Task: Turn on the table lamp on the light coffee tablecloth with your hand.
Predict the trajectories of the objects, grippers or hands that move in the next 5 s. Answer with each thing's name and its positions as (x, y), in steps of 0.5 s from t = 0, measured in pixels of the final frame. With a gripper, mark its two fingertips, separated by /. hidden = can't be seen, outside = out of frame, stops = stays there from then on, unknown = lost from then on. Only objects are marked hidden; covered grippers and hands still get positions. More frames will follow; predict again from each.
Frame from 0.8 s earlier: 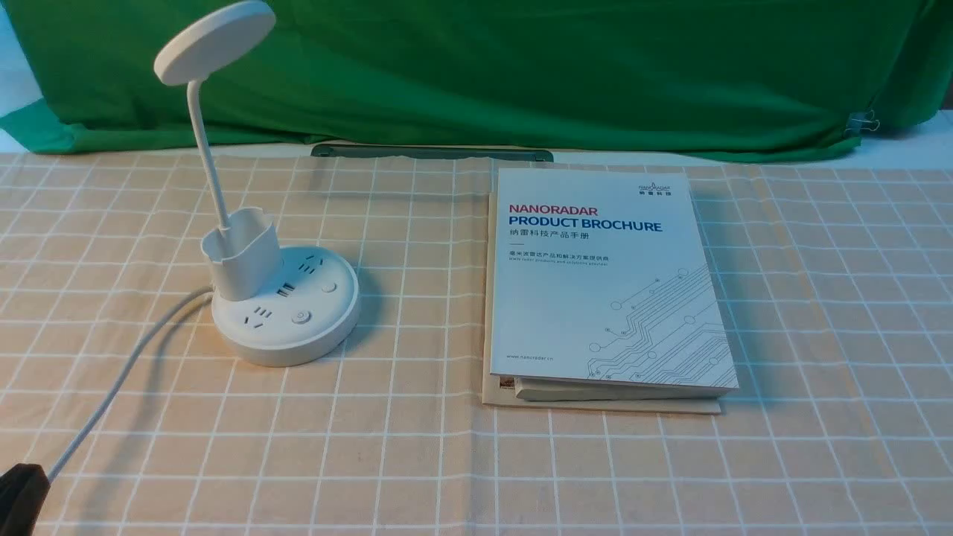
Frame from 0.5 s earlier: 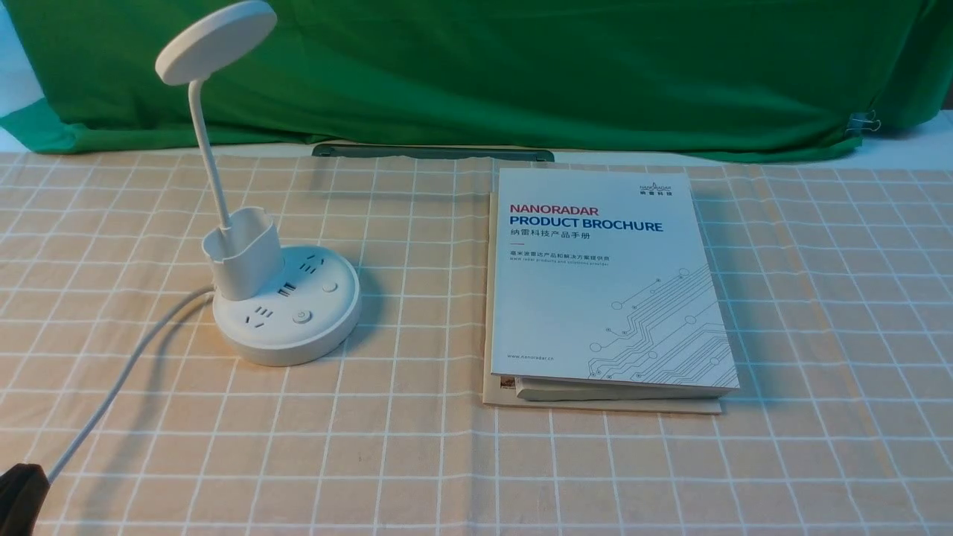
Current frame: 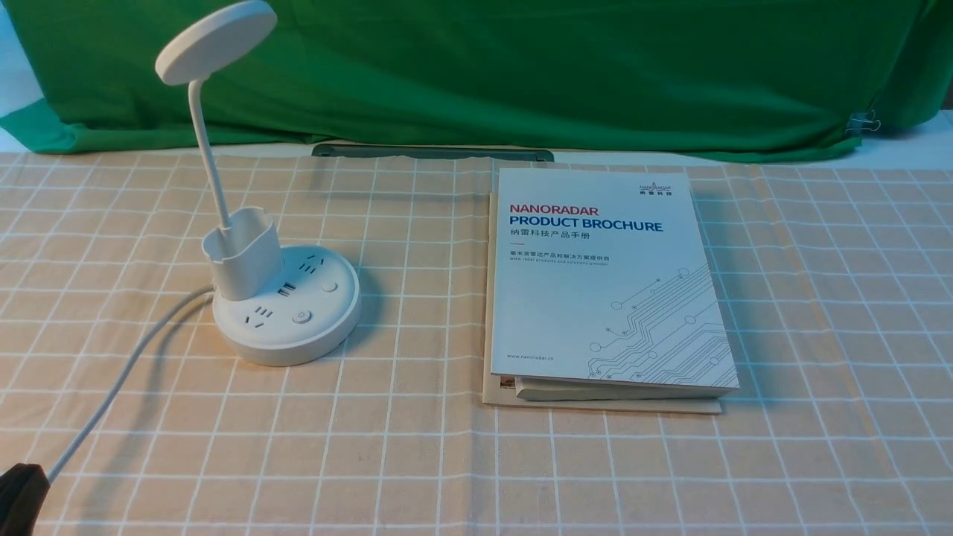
robot's left gripper: (42, 475)/(43, 475) (42, 474)/(43, 474) outside outside (302, 332)/(302, 332) (367, 261)/(367, 261) (343, 262)/(343, 262) (348, 280)/(348, 280) (350, 280)/(350, 280) (343, 303)/(344, 303) (199, 291)/(199, 291)

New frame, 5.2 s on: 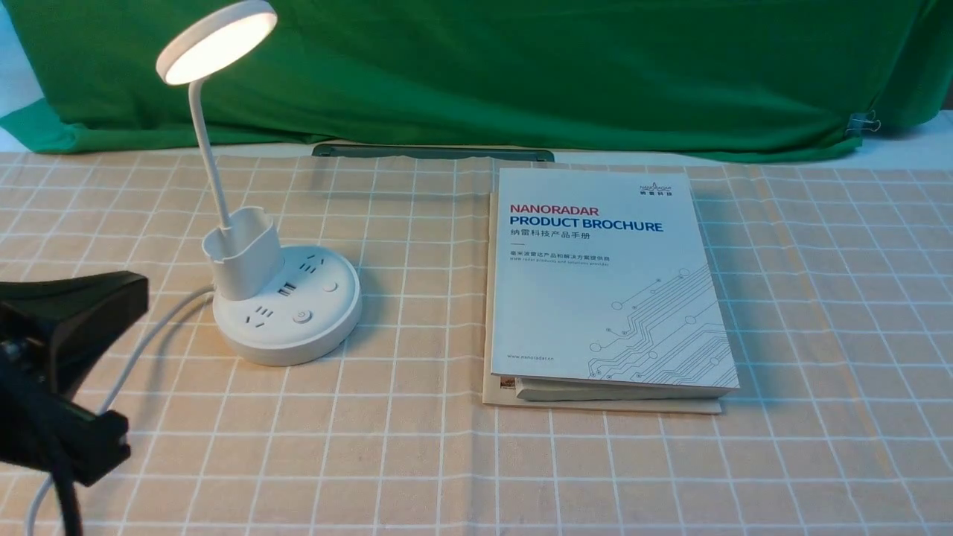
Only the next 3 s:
robot's left gripper: (150, 295)/(151, 296) outside (17, 477)/(18, 477) stops

